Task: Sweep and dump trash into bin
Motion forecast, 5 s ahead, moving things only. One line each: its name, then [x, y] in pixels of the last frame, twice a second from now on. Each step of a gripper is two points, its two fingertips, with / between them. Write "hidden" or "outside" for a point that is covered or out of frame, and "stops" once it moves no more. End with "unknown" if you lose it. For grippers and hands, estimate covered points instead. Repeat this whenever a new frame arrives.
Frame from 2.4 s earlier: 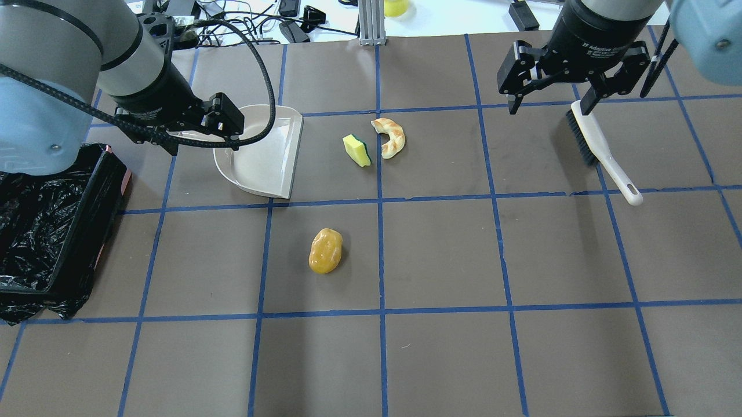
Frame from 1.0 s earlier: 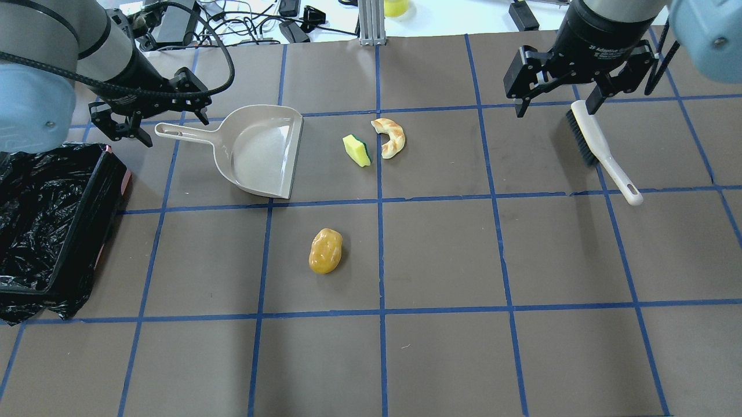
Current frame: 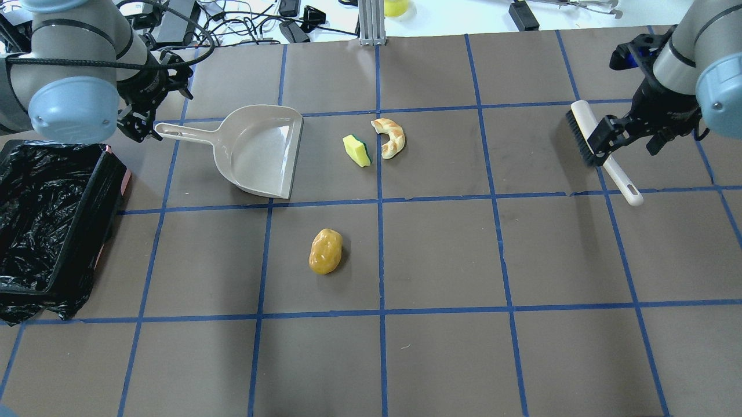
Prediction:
white hand brush with black bristles: [602, 148] [602, 148] [602, 148] [602, 148] [602, 148] [601, 147] [594, 144] [568, 146] [542, 148] [487, 161] [427, 173]
robot's left gripper: [160, 137]/[188, 100] [166, 136]/[189, 100] [174, 135]/[192, 101] [177, 140]/[193, 106] [180, 145]/[194, 112] [182, 144]/[193, 115] [184, 142]/[191, 120] [184, 136]/[188, 124] [172, 133]/[176, 121] [187, 135]/[191, 122] [188, 136]/[192, 123]
robot's right gripper: [598, 160]/[648, 150] [609, 187]/[653, 175] [606, 198]/[647, 184] [606, 200]/[644, 189] [609, 199]/[642, 190] [614, 196]/[628, 193] [614, 189]/[627, 187] [597, 184]/[610, 182] [535, 195]/[548, 194] [482, 212]/[496, 212] [432, 233]/[444, 235]

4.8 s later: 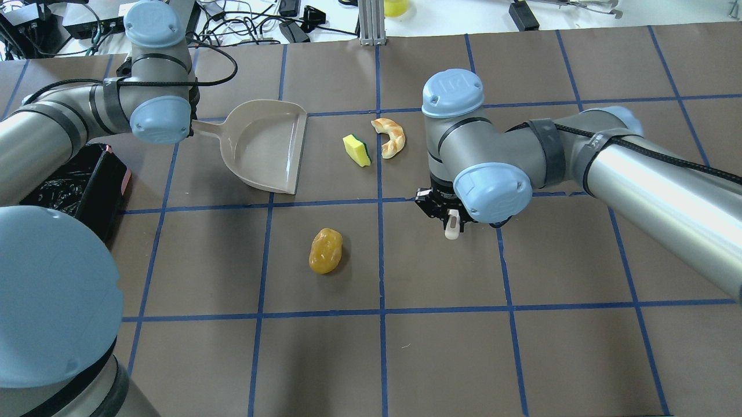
white hand brush with black bristles: [441, 174] [398, 173] [362, 164] [312, 160] [260, 161] [253, 157] [287, 131] [323, 103] [333, 88] [316, 101] [310, 116]
yellow-green sponge: [357, 149] [357, 149] [357, 149] hidden hidden hidden [252, 140] stops
croissant: [391, 137] [389, 137] hidden hidden [310, 107] [312, 108] hidden hidden [312, 108] hidden hidden
robot's right gripper: [447, 227]/[460, 229] [403, 228]/[415, 230] [362, 216]/[373, 218] [303, 212]/[315, 213] [254, 214]/[266, 216] [249, 215]/[261, 218] [297, 184]/[310, 184] [341, 147]/[353, 145] [340, 140]/[351, 138] [321, 153]/[332, 152] [318, 175]/[329, 173]

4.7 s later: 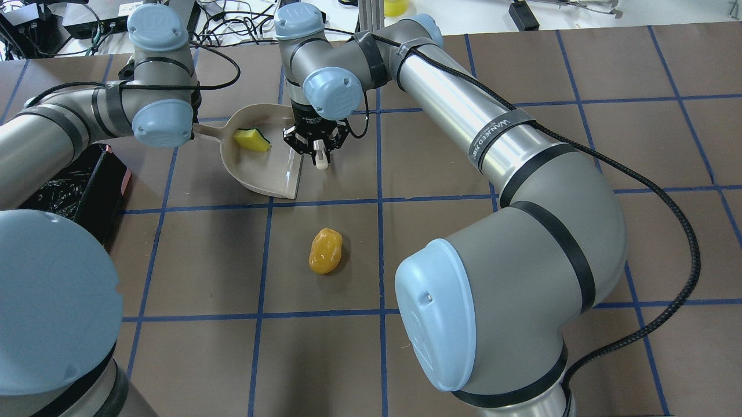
beige dustpan: [254, 147] [252, 147] [252, 147] [252, 147] [252, 147] [252, 147] [252, 147] [252, 146] [241, 162] [231, 179] [221, 209]
white hand brush with black bristles: [310, 108] [311, 122] [306, 138] [282, 154] [260, 165] [248, 165] [260, 155] [306, 151] [346, 207] [376, 260] [345, 293]
yellow-green sponge: [252, 140] [251, 139] [250, 139] [250, 139] [250, 139] hidden hidden [251, 127] [239, 147] [228, 169] [220, 197]
croissant: hidden hidden hidden hidden hidden hidden hidden hidden hidden [272, 161] [263, 188]
robot's left gripper: [190, 139]/[193, 127] [189, 138]/[192, 125] [188, 137]/[192, 125] [188, 137]/[192, 124] [188, 137]/[192, 124] [188, 137]/[192, 124] [189, 137]/[192, 124] [191, 136]/[194, 123] [184, 147]/[187, 135] [161, 175]/[165, 161] [152, 206]/[157, 192]
robot's right gripper: [316, 162]/[328, 160] [321, 184]/[333, 182] [314, 198]/[326, 196] [288, 213]/[300, 212] [259, 222]/[272, 223] [248, 224]/[261, 225] [256, 218]/[270, 219] [313, 224]/[327, 223] [364, 282]/[380, 281] [385, 326]/[401, 326] [353, 366]/[368, 369]

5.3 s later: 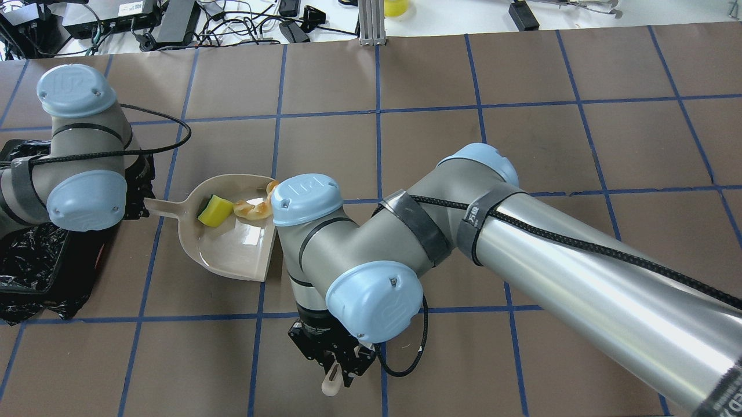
beige dustpan: [217, 224] [219, 225] [222, 226] [225, 227] [229, 232] [230, 233] [230, 233] [230, 233] [230, 232] [232, 231] [229, 220]
white hand brush with black bristles: [329, 310] [316, 306] [302, 301] [288, 297] [288, 297] [270, 288] [250, 278] [230, 267] [233, 261] [258, 243] [310, 214]
yellow-green sponge: [216, 211] [218, 212] [221, 213] [224, 214] [228, 219] [229, 217] [230, 213] [231, 209] [230, 207] hidden [219, 201]
croissant: [259, 203] [264, 204] [269, 205] [275, 206] [277, 210] hidden hidden hidden hidden hidden hidden
robot's left gripper: [144, 218]/[149, 204] [145, 223]/[150, 209] [153, 221]/[158, 207] [157, 215]/[163, 201] [162, 221]/[168, 207] [163, 222]/[169, 208] [163, 221]/[169, 207] [162, 219]/[168, 206] [162, 218]/[168, 205] [164, 217]/[170, 203] [171, 201]/[176, 187]
robot's right gripper: [332, 378]/[346, 383] [316, 371]/[329, 377] [297, 362]/[310, 367] [292, 361]/[305, 366] [292, 361]/[305, 366] [286, 355]/[299, 360] [255, 341]/[267, 345] [226, 327]/[238, 330] [234, 330]/[247, 333] [271, 310]/[284, 311] [356, 265]/[371, 264]

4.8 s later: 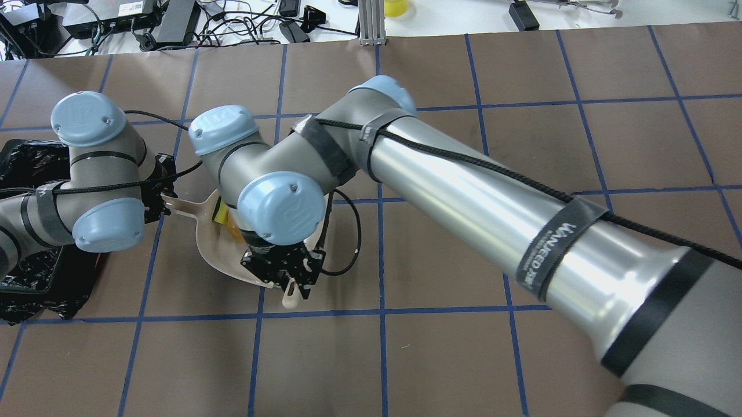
beige dustpan: [235, 229] [217, 199] [198, 169] [156, 163] [90, 180] [40, 190] [28, 184] [16, 178] [7, 174] [7, 154] [7, 148]
white hand brush with black bristles: [278, 225] [377, 191] [477, 157] [542, 139] [576, 137] [600, 137] [602, 143] [605, 149] stops
yellow-green sponge: [225, 210] [205, 182] [186, 155] [141, 148] [73, 160] [26, 169] hidden hidden hidden hidden hidden
croissant: hidden hidden [232, 124] [199, 132] [135, 149] [83, 162] [59, 167] [34, 172] [16, 176] [26, 169] [74, 200]
yellow-brown potato: [241, 222] [223, 193] [204, 164] [159, 158] [89, 174] [36, 185] [23, 184] [10, 183] [0, 183] [19, 214] [49, 259]
robot's left gripper: [170, 208]/[176, 194] [164, 183]/[169, 169] [126, 156]/[131, 141] [46, 147]/[54, 132] outside outside outside outside outside outside outside
robot's right gripper: [324, 278]/[338, 278] [430, 237]/[445, 235] [518, 199]/[533, 197] [579, 173]/[594, 171] [609, 182]/[622, 180] [619, 187]/[632, 185] [620, 198]/[633, 196] [620, 201]/[634, 199] [610, 190]/[648, 185] [613, 166]/[661, 159] [633, 118]/[689, 109]

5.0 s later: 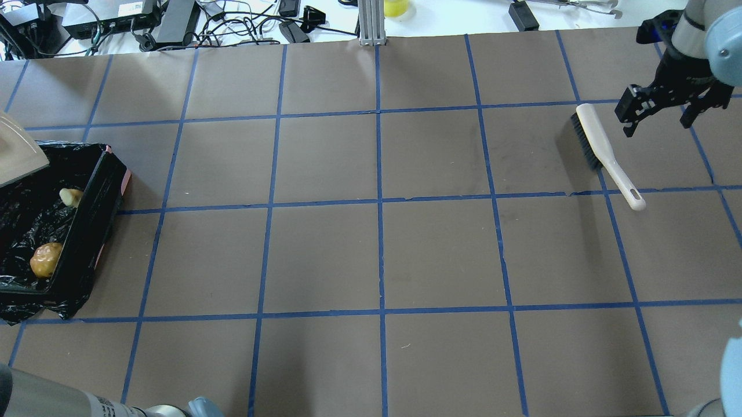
beige dustpan: [7, 148] [4, 148] hidden [0, 134] [1, 130] [10, 120] [40, 119] [92, 133] [145, 138] [188, 137] [217, 139]
yellow-green sponge: hidden [1, 156] hidden [29, 198] [28, 202] stops
croissant: [74, 199] [73, 215] [73, 221] stops
robot's left gripper: outside outside outside outside outside outside outside outside/[8, 44] [77, 90]/[89, 76] [132, 111]/[139, 96] [167, 128]/[171, 114]
robot's right gripper: [633, 120]/[688, 111] [626, 96]/[691, 88] [534, 109]/[603, 105] [510, 114]/[574, 108] [508, 106]/[572, 102] [508, 96]/[574, 92] stops

